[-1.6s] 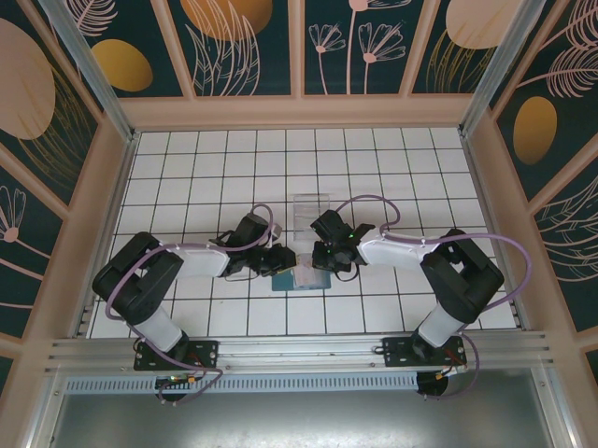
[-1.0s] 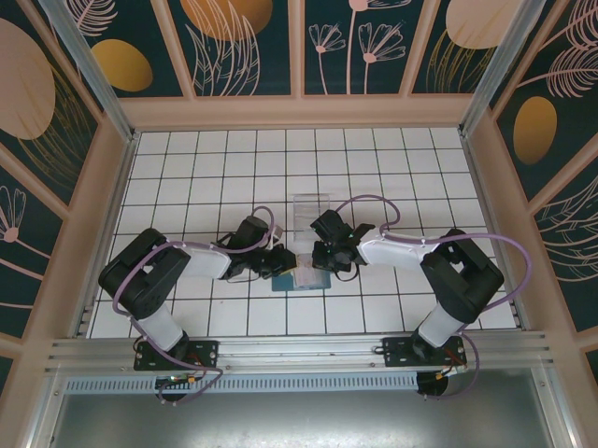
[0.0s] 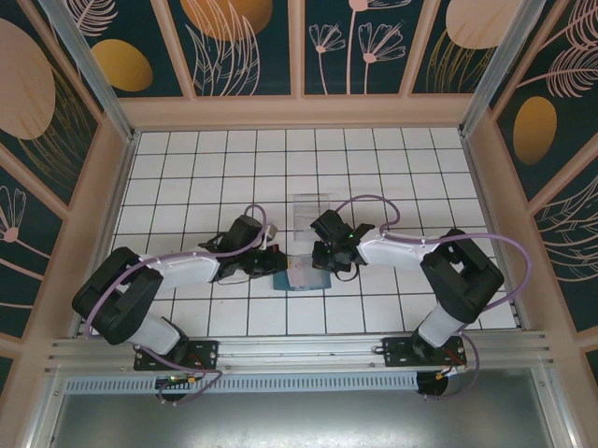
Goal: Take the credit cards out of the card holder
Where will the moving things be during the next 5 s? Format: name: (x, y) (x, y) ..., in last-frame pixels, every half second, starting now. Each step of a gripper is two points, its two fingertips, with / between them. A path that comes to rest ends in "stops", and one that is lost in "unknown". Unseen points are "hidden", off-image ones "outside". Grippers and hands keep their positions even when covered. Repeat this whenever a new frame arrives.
pale pink credit card: (297, 271) (292, 249) (286, 228) (295, 216) (301, 213) (306, 220) (309, 224) stops
robot's left gripper: (288, 266)/(288, 266) (279, 249)/(279, 249) (287, 220)/(287, 220) (297, 211)/(298, 212) (308, 208)/(308, 208) (312, 221)/(312, 221) (315, 224)/(315, 228) (318, 212)/(319, 222) (320, 205)/(322, 216) (324, 197)/(328, 209) (315, 187)/(323, 196)
robot's right gripper: (319, 264)/(322, 264) (319, 263)/(323, 264) (322, 259)/(326, 259) (337, 240)/(341, 241) (356, 232)/(360, 233) (361, 235)/(365, 237) (363, 239)/(367, 240) (364, 239)/(367, 240) (364, 238)/(368, 240) (363, 239)/(366, 240) (346, 245)/(350, 246)

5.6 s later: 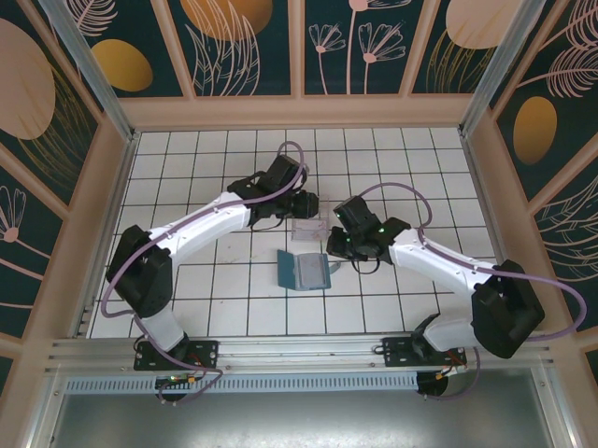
robot's left gripper: (303, 207)/(314, 207) (306, 244)/(319, 245) (310, 261)/(322, 262) (308, 265)/(319, 266) (311, 265)/(316, 265) (313, 263)/(314, 263) (314, 263)/(314, 263) (310, 266)/(312, 266) (306, 269)/(309, 269) (305, 265)/(308, 265) (285, 242)/(288, 242)
robot's right gripper: (332, 247)/(335, 248) (351, 234)/(355, 235) (359, 234)/(363, 235) (362, 236)/(365, 237) (362, 237)/(366, 238) (359, 239)/(363, 240) (342, 246)/(346, 247) (322, 260)/(325, 261) (314, 265)/(317, 266) (315, 267)/(317, 268) (305, 265)/(308, 266)

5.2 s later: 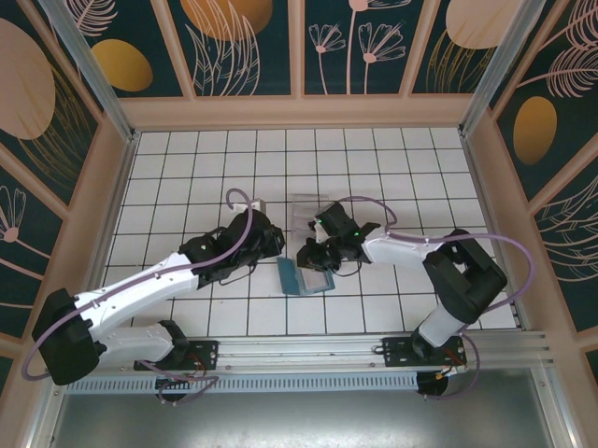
robot's left gripper: (277, 237)/(281, 236) (273, 242)/(277, 242) (272, 242)/(276, 241) (272, 238)/(278, 237) (289, 248)/(296, 248) (297, 263)/(304, 262) (299, 258)/(305, 258) (297, 265)/(302, 264) (296, 269)/(300, 268) (293, 268)/(298, 268) (289, 268)/(294, 267)
robot's right gripper: (298, 265)/(301, 266) (281, 277)/(284, 277) (277, 272)/(279, 273) (278, 259)/(280, 260) (305, 260)/(308, 260) (318, 273)/(325, 275) stops

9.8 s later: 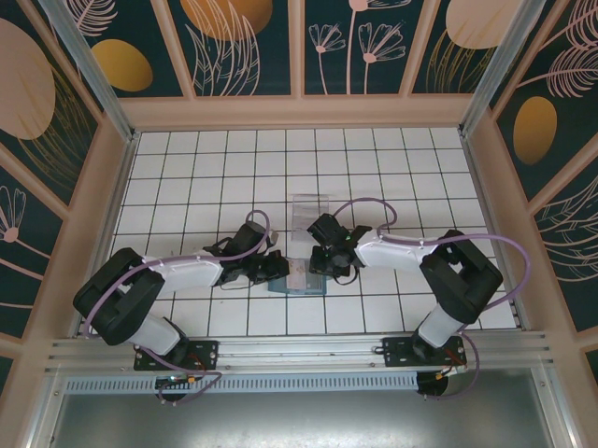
pale pink credit card: (296, 274) (289, 271) (284, 254) (285, 236) (293, 225) (303, 217) (306, 219) (308, 220) stops
robot's left gripper: (287, 271)/(289, 271) (282, 266)/(283, 266) (282, 250)/(282, 250) (290, 228)/(291, 228) (298, 222)/(298, 223) (307, 215)/(307, 216) (309, 220)/(309, 220) (313, 224)/(313, 224) (317, 213)/(317, 220) (315, 211)/(316, 218) (308, 199)/(313, 205)
robot's right gripper: (316, 269)/(323, 270) (318, 269)/(323, 269) (318, 257)/(324, 258) (341, 230)/(347, 232) (352, 232)/(358, 234) (359, 230)/(364, 232) (362, 231)/(368, 233) (363, 232)/(368, 234) (363, 232)/(368, 234) (358, 233)/(364, 235) (342, 242)/(348, 244)

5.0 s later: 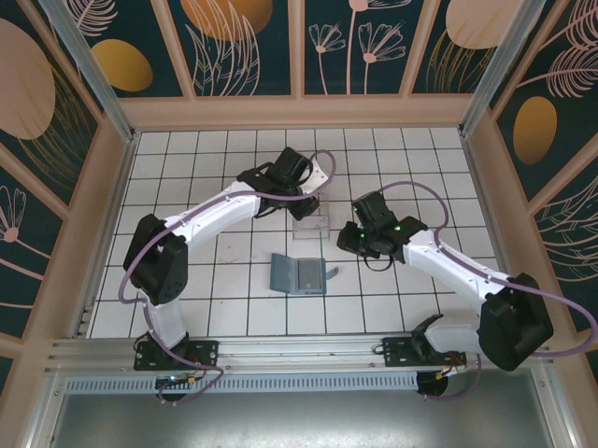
robot's left gripper: (308, 199)/(313, 205) (300, 204)/(308, 206) (308, 234)/(317, 235) (308, 264)/(317, 265) (311, 272)/(316, 273) (303, 271)/(309, 272) (296, 270)/(302, 271) (304, 266)/(312, 267) (303, 269)/(315, 270) (301, 269)/(312, 270) (305, 269)/(310, 269)
robot's right gripper: (342, 242)/(348, 244) (334, 259)/(340, 260) (334, 269)/(340, 271) (336, 271)/(341, 272) (337, 271)/(342, 272) (337, 270)/(342, 271) (337, 271)/(343, 272) (336, 267)/(342, 268) stops

